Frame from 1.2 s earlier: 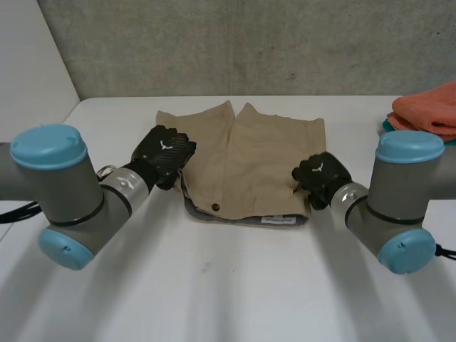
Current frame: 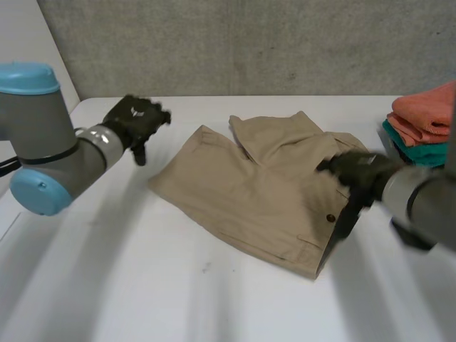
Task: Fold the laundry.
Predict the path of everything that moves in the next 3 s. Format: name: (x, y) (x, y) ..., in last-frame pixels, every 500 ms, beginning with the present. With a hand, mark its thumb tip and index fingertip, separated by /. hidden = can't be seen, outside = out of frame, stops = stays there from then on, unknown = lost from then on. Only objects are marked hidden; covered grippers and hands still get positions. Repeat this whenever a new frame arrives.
tan shorts: (263, 189) (260, 177) (258, 165) (260, 193) (263, 206) (266, 211) (270, 215)
left black gloved robot hand: (141, 163)/(168, 122) (152, 178)/(173, 149) (162, 194)/(178, 175) (153, 206)/(172, 185) (154, 213)/(175, 192) (162, 218)/(185, 195) (170, 223)/(194, 198)
right black gloved robot hand: (338, 237)/(317, 169) (328, 213)/(315, 166) (318, 189)/(312, 164) (342, 211)/(326, 189) (357, 223)/(338, 203) (367, 229)/(347, 208) (377, 234)/(357, 213)

